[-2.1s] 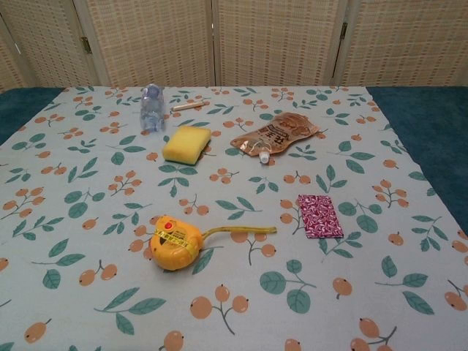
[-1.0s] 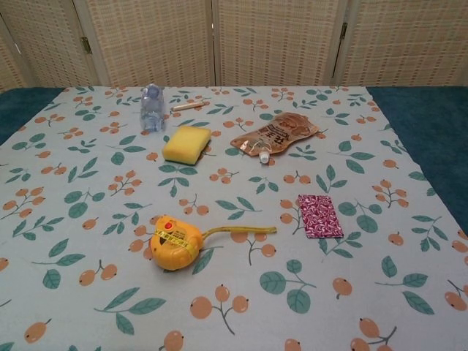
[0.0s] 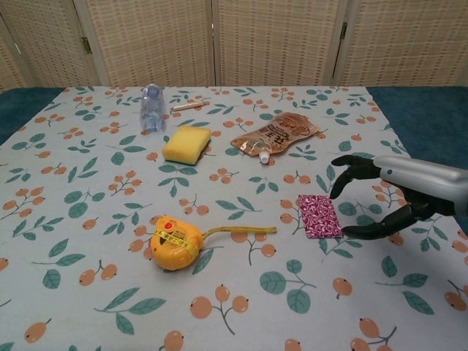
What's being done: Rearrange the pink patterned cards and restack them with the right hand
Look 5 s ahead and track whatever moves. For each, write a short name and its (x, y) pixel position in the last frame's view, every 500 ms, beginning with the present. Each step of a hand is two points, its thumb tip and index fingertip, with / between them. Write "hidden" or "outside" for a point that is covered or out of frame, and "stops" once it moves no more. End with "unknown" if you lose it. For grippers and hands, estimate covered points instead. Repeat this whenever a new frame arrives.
pink patterned card: (320, 216) (320, 216) (320, 216) (328, 215) (366, 211) (397, 213) stops
pink patterned card: hidden hidden hidden (325, 216) (347, 214) (349, 214) (350, 214) (350, 214) (347, 208) (343, 197) (340, 186)
right robot hand: (343, 230)/(332, 197) (323, 236)/(320, 207) (310, 241)/(308, 212) (317, 243)/(315, 214) (355, 240)/(351, 211) (385, 240)/(381, 211) (374, 233)/(362, 193) (360, 233)/(345, 173) (354, 228)/(340, 166) (347, 217)/(336, 157) (344, 205)/(336, 148)

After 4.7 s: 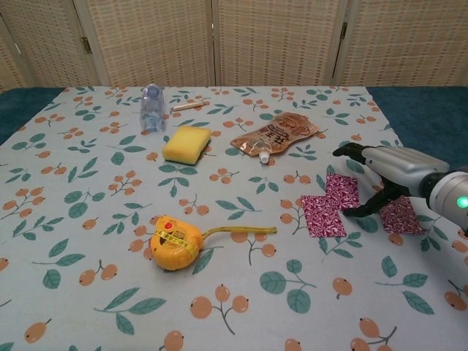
pink patterned card: (342, 192) (339, 182) (337, 176) stops
pink patterned card: (323, 216) (323, 216) (323, 216) (323, 216) (323, 216) (323, 216) (323, 215) (323, 215) (336, 204) (382, 199) (401, 205)
right robot hand: (344, 212)/(334, 154) (345, 200)/(336, 144) (348, 191)/(340, 138) (354, 194)/(342, 138) (352, 220)/(333, 167) (343, 239)/(322, 190) (333, 237)/(315, 192) (331, 238)/(313, 194) (345, 227)/(323, 181) (393, 218)/(375, 179) (413, 223)/(396, 187)

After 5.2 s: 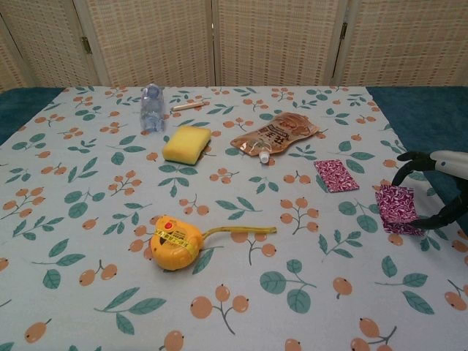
pink patterned card: (336, 175) (336, 175) (336, 175) (336, 175) (336, 175) (336, 175) (337, 176) (362, 170) (394, 185) (396, 200) (397, 208)
right robot hand: (411, 223)/(393, 186) (410, 230)/(391, 187) (408, 233)/(389, 188) (388, 200)/(366, 156) (357, 194)/(335, 154) (341, 194)/(322, 158) (344, 193)/(326, 159) (372, 185)/(360, 156) (407, 202)/(396, 171) (408, 219)/(393, 184) (406, 229)/(390, 186)

